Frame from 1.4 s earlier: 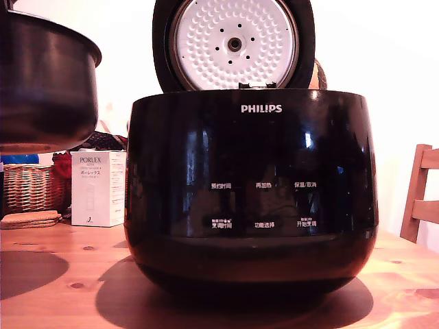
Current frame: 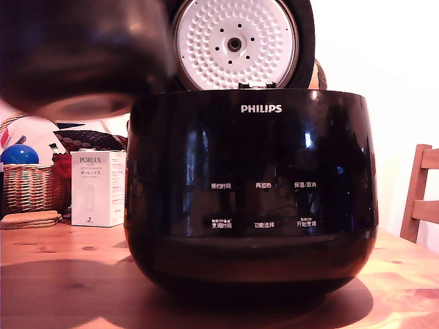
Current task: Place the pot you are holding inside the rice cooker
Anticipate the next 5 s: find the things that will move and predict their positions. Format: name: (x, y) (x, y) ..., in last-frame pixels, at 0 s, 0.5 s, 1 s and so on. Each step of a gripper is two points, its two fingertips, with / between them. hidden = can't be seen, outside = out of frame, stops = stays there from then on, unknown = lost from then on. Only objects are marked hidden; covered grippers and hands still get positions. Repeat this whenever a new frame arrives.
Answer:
dark metal inner pot: (82, 47) (131, 29) (181, 21) (219, 26) (235, 45) (239, 64) (241, 79) (244, 94) (246, 104) (248, 105) (248, 119)
black robot gripper: outside outside outside outside (215, 25)/(219, 15) (224, 49)/(227, 39) (230, 72)/(230, 60) (233, 86)/(232, 74) (236, 95)/(235, 82) (245, 95)/(243, 83) (250, 99)/(247, 88)

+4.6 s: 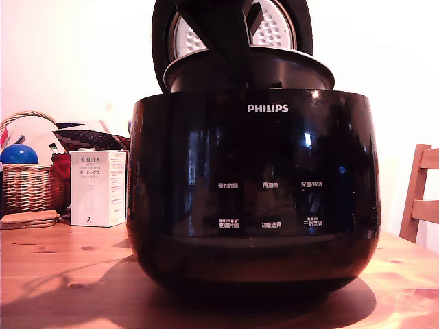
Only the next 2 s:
dark metal inner pot: (249, 106) (248, 123) (248, 138) stops
black robot gripper: (247, 95)/(244, 83) (250, 100)/(248, 89) (248, 101)/(244, 93) (233, 82)/(241, 74) (209, 52)/(215, 47)

